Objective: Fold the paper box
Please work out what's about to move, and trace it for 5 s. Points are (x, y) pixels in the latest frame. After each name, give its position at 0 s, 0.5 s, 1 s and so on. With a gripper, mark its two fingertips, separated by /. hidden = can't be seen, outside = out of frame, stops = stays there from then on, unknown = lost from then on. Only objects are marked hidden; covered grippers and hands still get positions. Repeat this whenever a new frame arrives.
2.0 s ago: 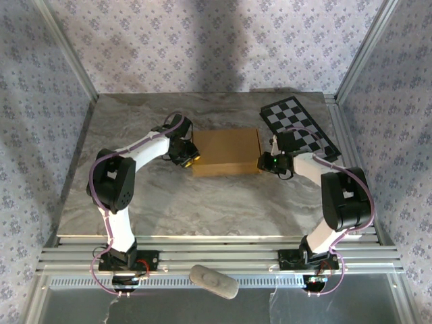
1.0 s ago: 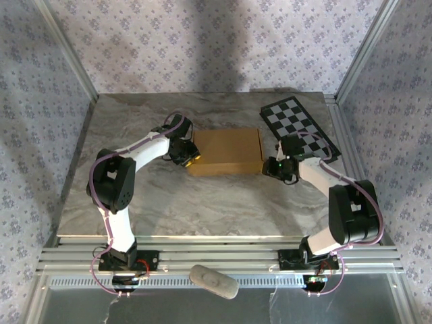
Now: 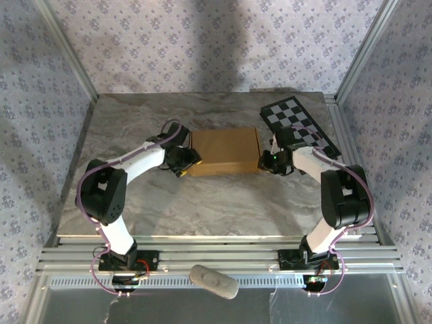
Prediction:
brown cardboard box: (225, 151) (226, 150) (226, 148) (226, 148) (223, 148) (222, 148) (220, 148) (219, 148) (219, 148) stops
robot's left gripper: (187, 171)/(198, 163) (193, 171)/(200, 164) (194, 169)/(199, 164) (193, 169)/(197, 164) (191, 169)/(193, 166) (190, 169)/(192, 166) (189, 170)/(190, 167) (187, 170)/(189, 167) (185, 172)/(189, 165) (181, 171)/(187, 162) (180, 157)/(187, 145)
robot's right gripper: (259, 167)/(263, 168) (259, 164)/(262, 165) (258, 164)/(261, 166) (258, 163)/(261, 165) (257, 160)/(260, 162) (256, 161)/(258, 163) (255, 162)/(256, 163) (253, 162)/(254, 162) stops

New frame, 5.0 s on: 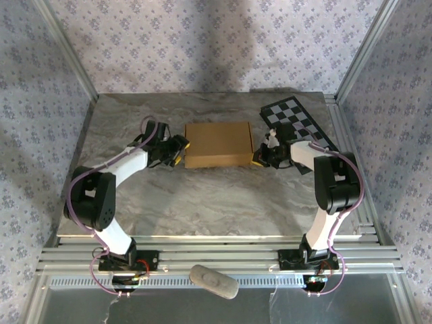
brown cardboard box: (219, 144) (218, 143) (217, 141) (217, 141) (215, 141) (215, 139) (215, 136) (214, 136) (214, 136) (214, 143) (213, 151)
robot's left gripper: (180, 157)/(187, 146) (183, 157)/(190, 146) (184, 156)/(190, 149) (184, 157)/(189, 150) (183, 159)/(189, 152) (173, 154)/(182, 144) (174, 137)/(185, 129) (180, 137)/(188, 131) (178, 139)/(186, 134) (178, 154)/(186, 149) (181, 171)/(189, 164)
robot's right gripper: (252, 161)/(253, 161) (251, 159)/(252, 159) (250, 159)/(250, 159) (250, 156)/(251, 157) (249, 155)/(250, 155) (248, 153)/(249, 153) (248, 153)/(249, 154) (247, 150)/(248, 151) (248, 145)/(250, 146) (250, 141)/(252, 142) (249, 141)/(253, 143)

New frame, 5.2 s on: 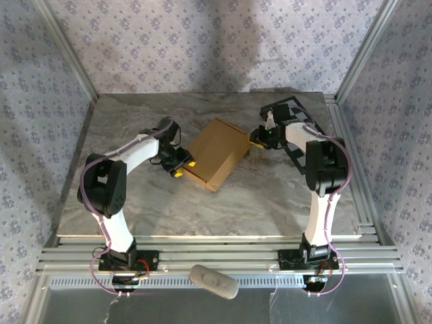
robot's left gripper: (182, 173)/(192, 166) (172, 163)/(181, 155) (167, 164)/(174, 156) (168, 168)/(175, 161) (168, 168)/(175, 162) (169, 169)/(176, 162) (170, 170)/(176, 163) (170, 174)/(178, 167) (164, 164)/(173, 156) (177, 152)/(184, 145) (185, 155)/(192, 148)
robot's right gripper: (250, 141)/(256, 144) (254, 153)/(257, 155) (228, 187)/(229, 187) (216, 190)/(217, 190) (214, 189)/(215, 189) (213, 189)/(214, 189) (213, 188)/(214, 189) (220, 184)/(223, 185) (247, 149)/(249, 150) (249, 138)/(251, 139) (241, 137)/(242, 138)

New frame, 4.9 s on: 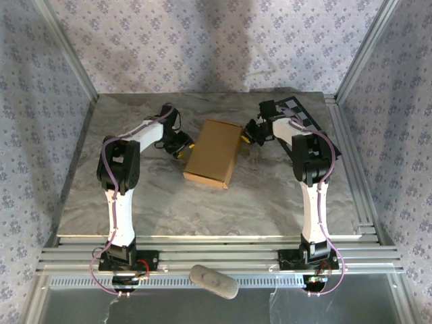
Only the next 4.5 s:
robot's left gripper: (185, 155)/(192, 148) (185, 155)/(192, 149) (177, 165)/(184, 158) (180, 172)/(187, 166) (180, 173)/(186, 166) (175, 179)/(186, 167) (130, 162)/(152, 149) (111, 167)/(135, 161) (116, 160)/(140, 155) (116, 158)/(139, 153)
robot's right gripper: (241, 137)/(242, 138) (244, 139)/(245, 141) (241, 176)/(242, 177) (228, 187)/(229, 187) (226, 183)/(226, 183) (237, 175)/(245, 181) (285, 131)/(309, 140) (284, 161)/(307, 160) (288, 155)/(311, 156) (288, 155)/(311, 156)

